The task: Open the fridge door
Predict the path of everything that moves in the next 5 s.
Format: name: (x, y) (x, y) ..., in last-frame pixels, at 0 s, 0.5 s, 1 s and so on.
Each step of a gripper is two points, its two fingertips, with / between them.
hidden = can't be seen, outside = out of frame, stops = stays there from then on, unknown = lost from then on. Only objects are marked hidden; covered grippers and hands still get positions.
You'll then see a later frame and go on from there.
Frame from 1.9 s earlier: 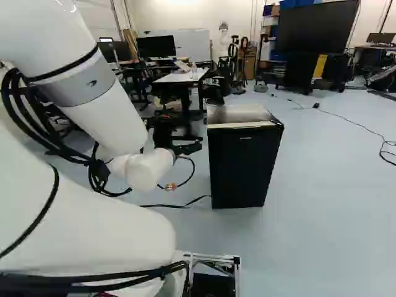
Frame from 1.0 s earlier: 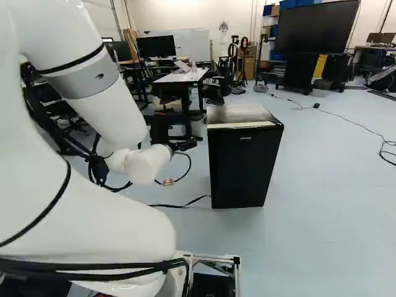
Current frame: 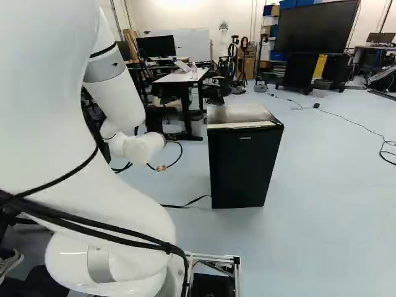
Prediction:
black gripper with orange fingertips: (180, 134)/(150, 127) (179, 133)/(152, 125) (183, 134)/(159, 125) (195, 139)/(173, 130) (203, 145)/(183, 134) (208, 147)/(190, 134) (211, 145)/(196, 132) (211, 144)/(197, 130) (212, 143)/(199, 129) (214, 142)/(202, 128) (215, 143)/(203, 127)

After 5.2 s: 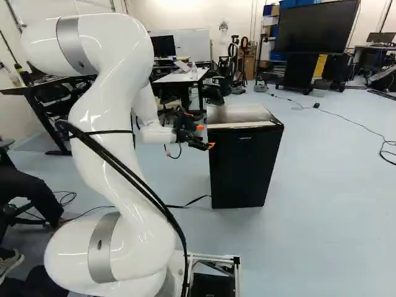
black mini fridge door: (242, 166) (242, 166) (242, 166) (243, 168) (245, 175) (252, 182) (261, 188) (271, 191) stops
black power cord: (177, 206) (177, 206) (177, 206) (177, 206) (179, 206) (187, 215) (198, 230) (203, 239) stops
black gripper with orange fingertips: (215, 144)/(204, 127) (217, 145)/(207, 128) (217, 146)/(208, 129) (219, 151)/(212, 132) (224, 167)/(222, 142) (225, 185)/(232, 159) (223, 202)/(240, 178) (225, 205)/(243, 179) (235, 197)/(251, 172) (248, 190)/(264, 166) (258, 187)/(277, 163)

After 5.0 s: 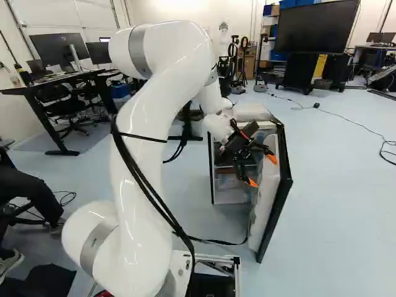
black mini fridge door: (270, 191) (280, 192) (291, 192) (294, 192) (292, 192) stops
black power cord: (204, 240) (207, 241) (212, 243) (214, 244) (213, 246) stops
black gripper with orange fingertips: (258, 187)/(277, 163) (269, 184)/(290, 163) (279, 183)/(302, 162) (281, 180)/(301, 159) (279, 176)/(291, 153) (277, 172)/(282, 147) (275, 169)/(275, 143) (273, 167)/(270, 142) (272, 165)/(264, 141) (269, 160)/(258, 137) (261, 151)/(244, 132)

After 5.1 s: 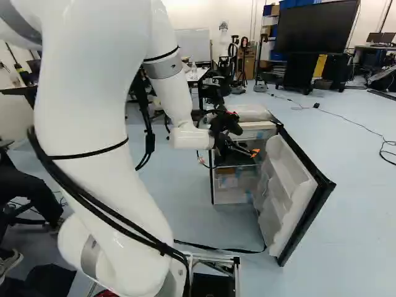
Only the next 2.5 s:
black gripper with orange fingertips: (259, 150)/(241, 131) (245, 147)/(222, 132) (230, 144)/(203, 133) (215, 142)/(184, 134) (207, 143)/(175, 136) (201, 144)/(167, 138)

